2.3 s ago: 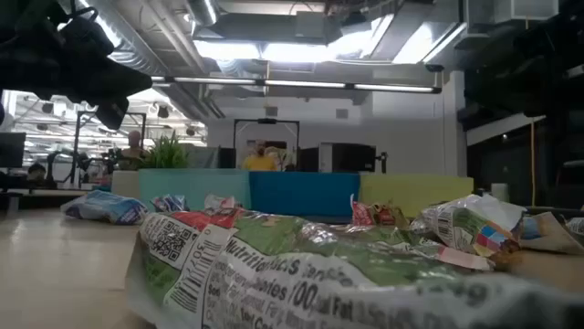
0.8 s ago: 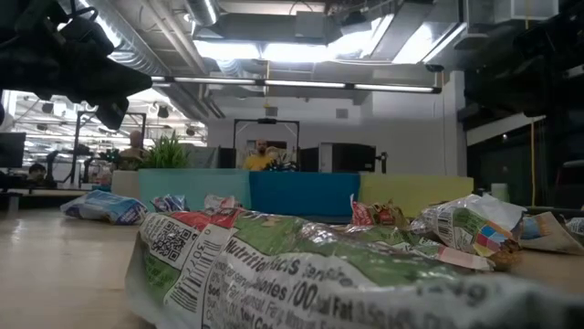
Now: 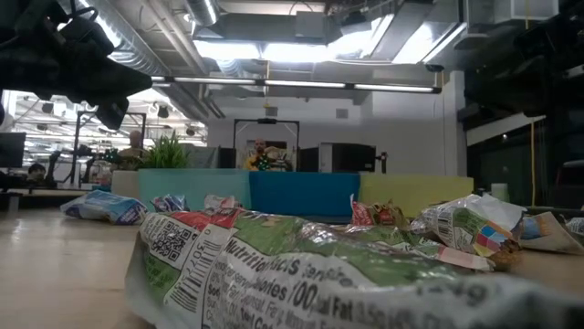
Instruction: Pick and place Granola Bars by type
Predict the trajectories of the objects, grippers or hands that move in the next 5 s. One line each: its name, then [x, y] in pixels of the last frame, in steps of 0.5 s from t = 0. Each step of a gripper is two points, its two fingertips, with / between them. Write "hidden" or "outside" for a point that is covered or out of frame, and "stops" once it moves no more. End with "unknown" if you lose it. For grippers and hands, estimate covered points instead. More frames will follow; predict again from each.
robot's left gripper: [151, 85]/[150, 84] [151, 85]/[150, 84] [151, 85]/[150, 84] [151, 85]/[150, 84] [151, 85]/[150, 84] [151, 86]/[151, 84] [161, 91]/[161, 90] [156, 41]/[155, 39] outside [187, 36]/[186, 35] [156, 91]/[155, 90]
robot's right gripper: [463, 94]/[460, 95] [463, 94]/[460, 95] [463, 94]/[460, 95] [463, 94]/[460, 95] [463, 94]/[460, 95] [453, 99]/[451, 100] [450, 62]/[448, 65] [425, 3]/[423, 6] outside [385, 2]/[384, 3] [385, 3]/[384, 5]

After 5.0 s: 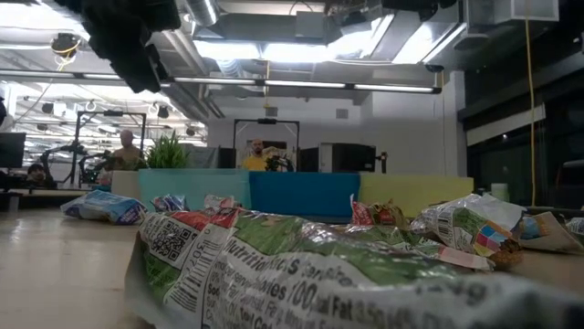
blue and white snack bar: [104, 207] [104, 207] [104, 207] [104, 207] [94, 207] [98, 177] [109, 145] [150, 101] [190, 57] [212, 43] [213, 69]
robot's left gripper: [156, 91]/[155, 90] [133, 123]/[121, 113] [138, 147]/[119, 140] [122, 191]/[99, 189] [107, 220]/[80, 222] [89, 218]/[78, 218] [133, 136]/[129, 135] [218, 42]/[218, 40] [221, 40]/[221, 39] [221, 46]/[221, 45] [221, 73]/[222, 73]
robot's right gripper: [385, 3]/[384, 5] [387, 9]/[386, 11] [390, 17]/[389, 20] [391, 18]/[390, 21] [391, 19]/[390, 21] [391, 19]/[390, 21] [390, 19]/[390, 21] [391, 19]/[390, 21] [391, 19]/[390, 21] [390, 20]/[389, 22] [389, 24]/[389, 25]

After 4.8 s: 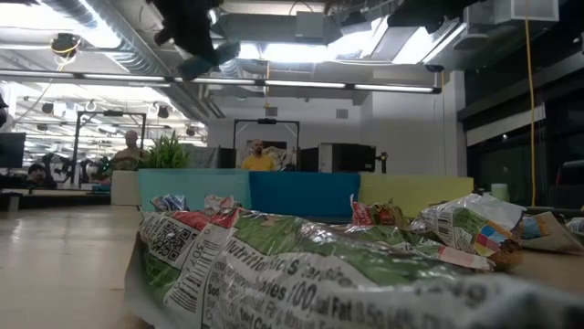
blue and white snack bar: [209, 60] [220, 83] [224, 138] [215, 168] hidden hidden hidden hidden hidden hidden hidden
robot's left gripper: [214, 67]/[216, 66] [223, 91]/[224, 90] [227, 143]/[228, 143] [212, 180]/[213, 180] [211, 187]/[212, 187] [214, 187]/[215, 187] [211, 202]/[212, 202] [211, 206]/[212, 206] [209, 201]/[212, 201] [222, 173]/[227, 173] [233, 98]/[237, 93]

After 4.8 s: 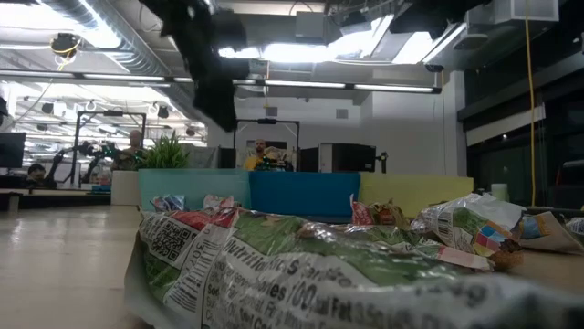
dark blue and silver snack bar: [169, 205] [169, 205] [169, 205] [169, 205] [169, 205] [169, 205] [169, 204] [173, 203] [174, 205] [172, 205] [181, 205]
robot's left gripper: [231, 132]/[235, 129] [233, 67]/[235, 60] [229, 25]/[223, 12] [205, 21]/[196, 2] [166, 104]/[172, 89] [168, 143]/[178, 129] [158, 182]/[168, 172] [164, 205]/[177, 196] [154, 214]/[167, 205] [136, 217]/[161, 199] [167, 206]/[197, 179]

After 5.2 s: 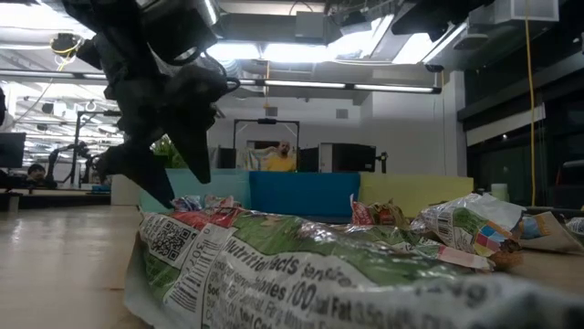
dark blue and silver snack bar: [186, 205] [183, 206] [172, 204] [172, 204] [172, 204] [174, 205] [145, 205] [140, 206] stops
robot's left gripper: [172, 208]/[202, 185] [150, 217]/[176, 206] [111, 220]/[130, 215] [126, 194]/[144, 182] [160, 195]/[179, 186] [155, 201]/[177, 194] [81, 214]/[102, 217] [132, 174]/[154, 164] [174, 168]/[199, 156] [151, 177]/[178, 166] [122, 198]/[163, 188]
robot's right gripper: [394, 30]/[393, 32] [394, 30]/[393, 32] [394, 30]/[393, 32] [393, 32]/[392, 33] [390, 39]/[389, 41] [389, 44]/[388, 45] [390, 46]/[389, 47] [391, 46]/[389, 47] [394, 51]/[392, 52] stops

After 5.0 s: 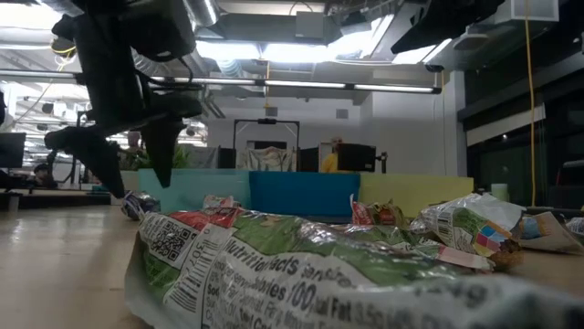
dark blue and silver snack bar: [140, 206] [135, 206] [155, 177] [197, 100] [226, 22] [216, 24] [213, 29] [220, 80] [225, 121] hidden hidden
robot's left gripper: [122, 198]/[163, 188] [107, 217]/[138, 216] [130, 207]/[132, 206] [237, 56]/[238, 55] [236, 24]/[236, 23] [217, 27]/[218, 27] [219, 24]/[220, 24] [226, 78]/[227, 78] [214, 136]/[215, 135] [205, 171]/[205, 171] [201, 181]/[201, 181]
robot's right gripper: [393, 51]/[392, 51] [393, 50]/[392, 51] [393, 50]/[392, 51] [389, 44]/[388, 45] [389, 43]/[387, 44] [380, 28]/[379, 29] stops

